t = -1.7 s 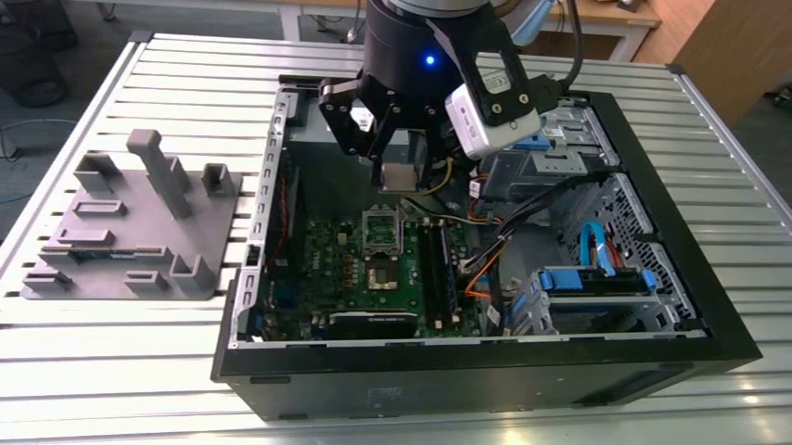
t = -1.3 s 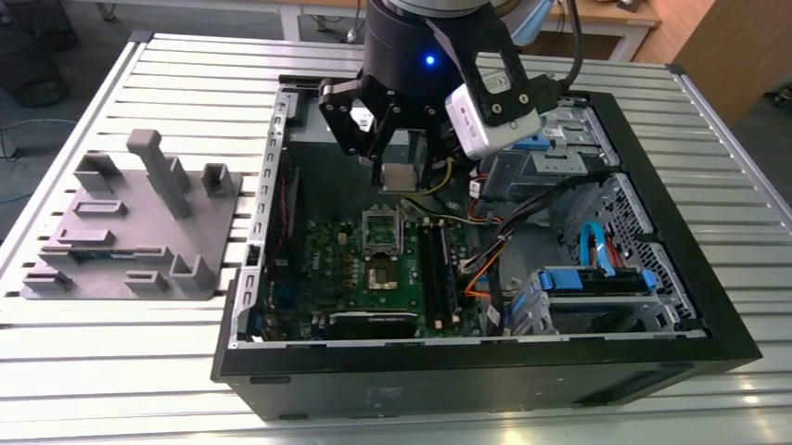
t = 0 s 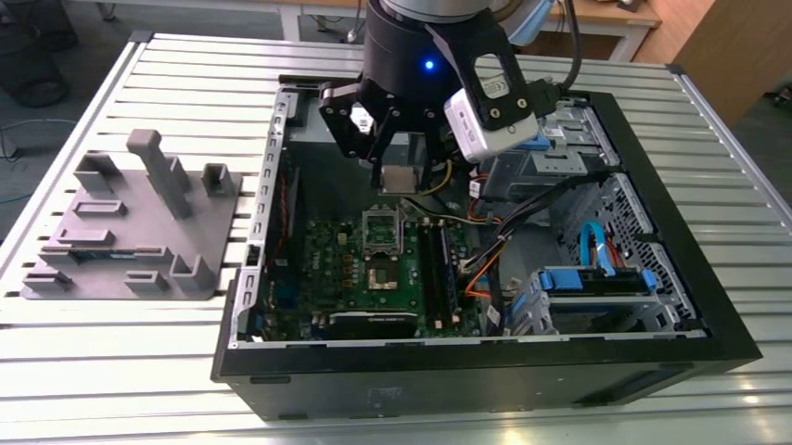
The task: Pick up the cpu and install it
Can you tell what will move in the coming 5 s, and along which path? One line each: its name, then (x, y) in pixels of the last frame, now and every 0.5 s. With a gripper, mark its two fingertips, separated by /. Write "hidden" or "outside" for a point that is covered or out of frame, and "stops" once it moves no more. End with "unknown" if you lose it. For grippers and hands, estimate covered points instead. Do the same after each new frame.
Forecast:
square silver CPU: (398, 179) (398, 182) (397, 185) (397, 186) (397, 188) (397, 189) (397, 191) (397, 193) stops
gripper: (420, 192)/(381, 190) (419, 194)/(381, 193) (419, 197)/(381, 196) (419, 198)/(381, 197) (418, 199)/(380, 198) (418, 203)/(380, 201) (418, 204)/(380, 203) (417, 206)/(380, 205) stops

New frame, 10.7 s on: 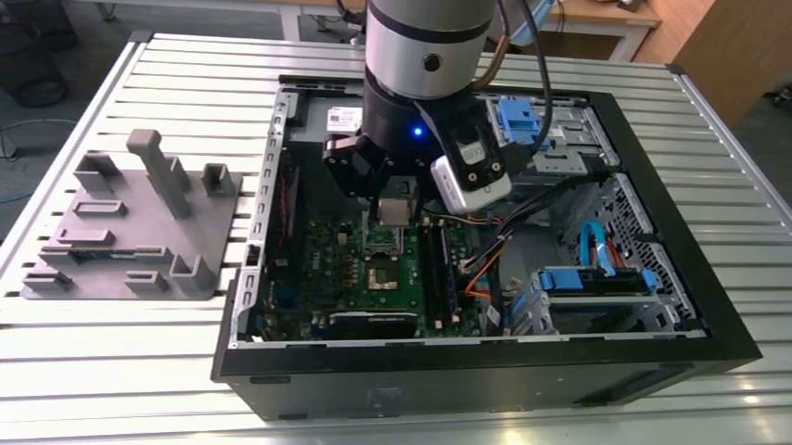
square silver CPU: (394, 213) (394, 214) (394, 214) (394, 215) (393, 217) (393, 220) (392, 222) (392, 224) (392, 226) (391, 229) (390, 233)
gripper: (414, 224)/(378, 223) (414, 225)/(378, 224) (413, 225)/(378, 225) (413, 226)/(378, 225) (413, 229)/(378, 228) (412, 232)/(378, 231) (412, 234)/(378, 233) (412, 236)/(377, 235) (411, 237)/(377, 237) (410, 241)/(376, 240) (409, 246)/(376, 245)

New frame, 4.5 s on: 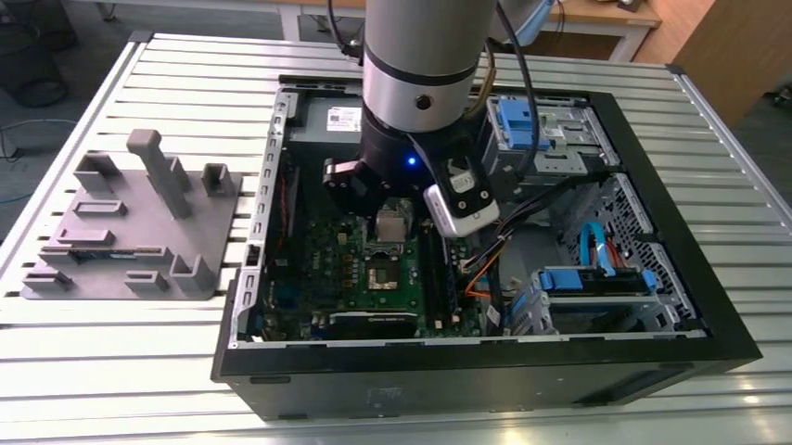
square silver CPU: (391, 229) (390, 233) (390, 238) (389, 242) (389, 246) (389, 248) (389, 249) stops
gripper: (410, 241)/(376, 240) (409, 246)/(376, 245) (409, 251)/(376, 250) (409, 255)/(376, 255) (408, 259)/(375, 258) (408, 261)/(375, 260) stops

